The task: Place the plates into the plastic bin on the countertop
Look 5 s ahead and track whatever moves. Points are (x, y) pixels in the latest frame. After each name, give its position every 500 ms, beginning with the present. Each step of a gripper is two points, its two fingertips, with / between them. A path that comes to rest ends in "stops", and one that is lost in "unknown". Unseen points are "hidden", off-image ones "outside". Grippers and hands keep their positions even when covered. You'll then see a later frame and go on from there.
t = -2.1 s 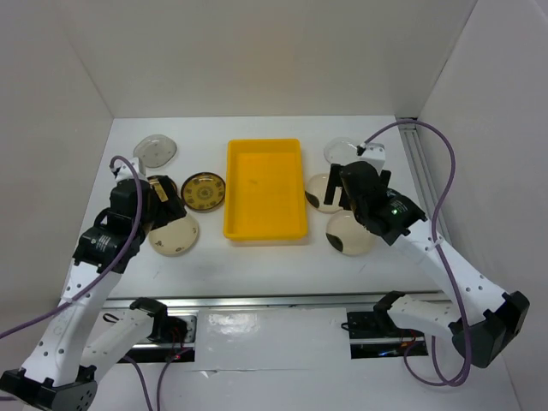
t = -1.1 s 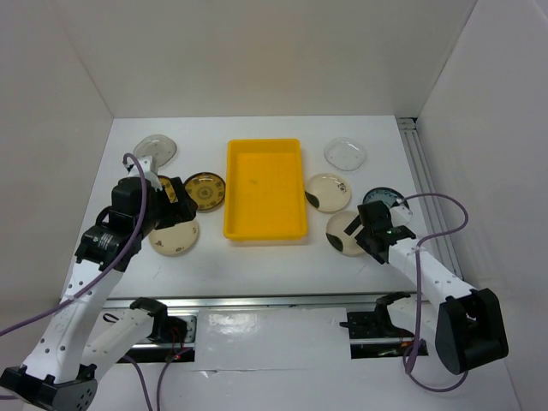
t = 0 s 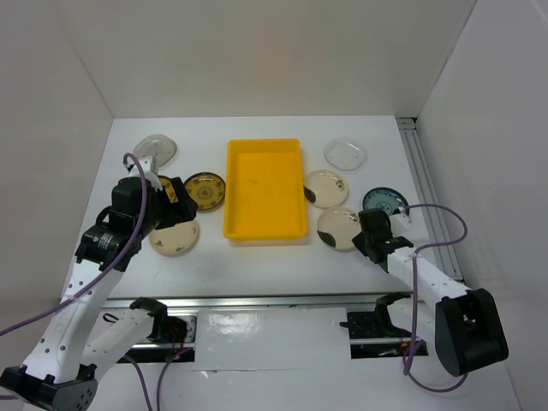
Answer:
cream plate with dark patch: (340, 229) (342, 220) (320, 196) (267, 180) (260, 180) stops
cream floral plate: (174, 233) (174, 233) (174, 233) (174, 233) (174, 233) (174, 233) (174, 233) (174, 232) (175, 228) (183, 184) (248, 173)
robot's left gripper: (167, 210)/(196, 203) (167, 210)/(196, 203) (164, 209)/(193, 202) (159, 209)/(188, 200) (158, 210)/(188, 201) (158, 224)/(182, 205) (158, 269)/(169, 243) (160, 251)/(163, 243) (162, 243)/(163, 242) (160, 191)/(161, 190) (234, 173)/(235, 172)
robot's right gripper: (360, 242)/(360, 242) (372, 231)/(372, 231) (341, 192)/(341, 192) (286, 179)/(286, 179) (277, 175)/(282, 176) (249, 153)/(276, 153) (257, 184)/(282, 177) (264, 186)/(287, 181) (272, 177)/(296, 173) (290, 167)/(315, 165) (313, 164)/(340, 164)

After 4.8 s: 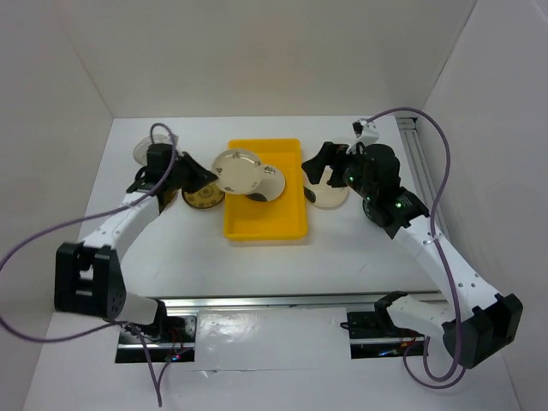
cream floral plate: (237, 171) (262, 174) (263, 180) (262, 182) (262, 182) (262, 182) (262, 182) (262, 182) (262, 182) (262, 182) hidden
cream plate with dark patch: (326, 188) (326, 188) (326, 188) (326, 188) (326, 188) (326, 188) (326, 186) (312, 159) (280, 158) (267, 176) (264, 181)
robot's left gripper: (214, 177)/(215, 176) (244, 174)/(245, 173) (238, 178)/(245, 174) (236, 157)/(260, 150) (200, 184)/(225, 178) (184, 197)/(210, 192) (174, 200)/(200, 193) (149, 208)/(175, 192) (131, 213)/(151, 190) (139, 220)/(155, 196) (149, 229)/(161, 205)
robot's right gripper: (304, 164)/(330, 164) (319, 166)/(346, 167) (318, 169)/(345, 170) (319, 185)/(345, 189) (330, 193)/(352, 201) (332, 189)/(347, 195) (345, 191)/(345, 191) (370, 163)/(370, 163) (297, 157)/(297, 157) (283, 164)/(287, 164) (257, 153)/(280, 151)

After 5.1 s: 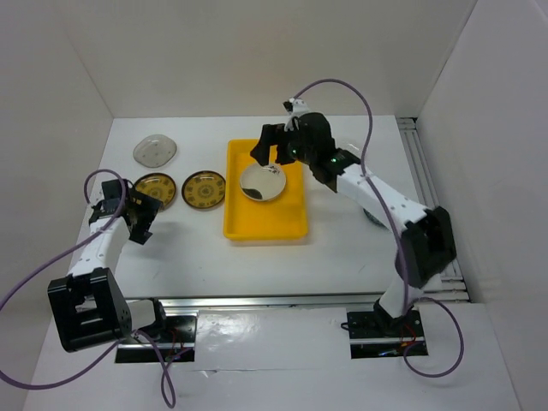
yellow patterned plate with dark rim: (153, 192) (153, 192) (153, 192) (156, 199) (204, 166) (256, 165) (263, 178) stops
blue patterned plate: (385, 206) (385, 206) (385, 206) (385, 206) (385, 206) (385, 206) (385, 206) (385, 206) (385, 206) (375, 205) (369, 191)
robot's left gripper: (150, 232)/(161, 208) (152, 229)/(159, 205) (151, 214)/(153, 204) (147, 213)/(147, 213) (170, 185)/(170, 185) (239, 167)/(239, 167) (235, 185)/(255, 176) (227, 175)/(251, 165) (216, 193)/(242, 186) (205, 194)/(232, 186) (194, 197)/(220, 185)
robot's right gripper: (253, 152)/(277, 148) (270, 191)/(294, 183) (279, 188)/(304, 182) (287, 184)/(313, 178) (311, 180)/(339, 183) (369, 215)/(389, 235) (384, 222)/(400, 246) (381, 220)/(395, 244) (383, 213)/(394, 233) (385, 223)/(387, 227) (383, 218)/(384, 219)

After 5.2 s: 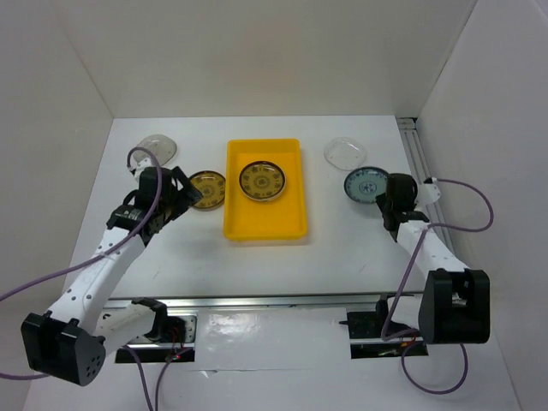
blue patterned plate: (367, 185) (321, 162) (271, 161) (265, 171) (262, 179) (262, 179) (262, 179) (262, 179) (262, 179) hidden hidden
yellow patterned plate with dark rim: (205, 189) (205, 189) (205, 189) (205, 189) (205, 189) (201, 187) (207, 178) (246, 172) (259, 177) stops
robot's left gripper: (177, 210)/(200, 193) (171, 228)/(190, 208) (177, 224)/(194, 205) (181, 210)/(196, 192) (183, 207)/(193, 196) (188, 200)/(188, 200) (176, 183)/(177, 182) (232, 172)/(233, 172) (231, 180)/(246, 170) (216, 166)/(237, 156) (200, 201)/(221, 189)
robot's right gripper: (385, 198)/(385, 199) (338, 165)/(339, 165) (293, 164)/(294, 165) (274, 162)/(287, 165) (265, 144)/(284, 147) (282, 163)/(301, 166) (316, 169)/(337, 174) (351, 177)/(372, 187) (357, 183)/(377, 194) (354, 188)/(371, 199) (356, 158)/(367, 168)

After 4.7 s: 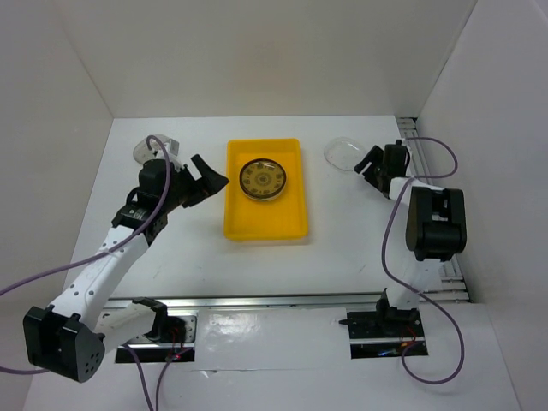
clear glass plate: (345, 154) (346, 154) (337, 142) (282, 156) (263, 175) stops
smoky glass plate: (155, 151) (155, 151) (155, 151) (155, 151) (155, 151) (155, 151) (155, 151) (159, 148) (164, 147) (205, 118) (247, 147)
robot's left gripper: (206, 190)/(227, 179) (196, 202)/(217, 189) (171, 209)/(186, 188) (163, 202)/(173, 179) (148, 182)/(158, 160) (147, 176)/(156, 156) (148, 173)/(154, 161) (151, 167)/(155, 160) (155, 161)/(155, 161) (187, 127)/(187, 127) (236, 167)/(236, 167)
robot's right gripper: (355, 168)/(370, 180) (363, 163)/(364, 164) (362, 160)/(362, 160) (300, 147)/(300, 147) (281, 163)/(294, 166) (266, 151)/(289, 150) (284, 156)/(308, 154) (305, 163)/(327, 160) (309, 165)/(332, 165) (313, 168)/(337, 170) (317, 178)/(342, 179)

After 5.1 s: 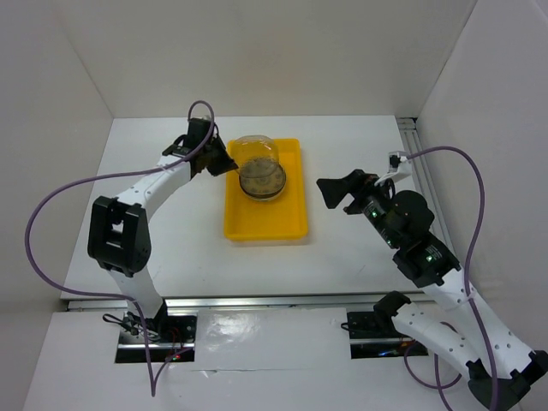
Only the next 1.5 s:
smoky glass plate: (254, 156) (261, 173) stops
robot's left gripper: (236, 167)/(236, 167) (240, 177)/(246, 174) (228, 157)/(252, 146) (159, 209)/(189, 199)
robot's right gripper: (319, 179)/(344, 181) (322, 184)/(347, 185) (324, 184)/(350, 185) (345, 188)/(376, 191)

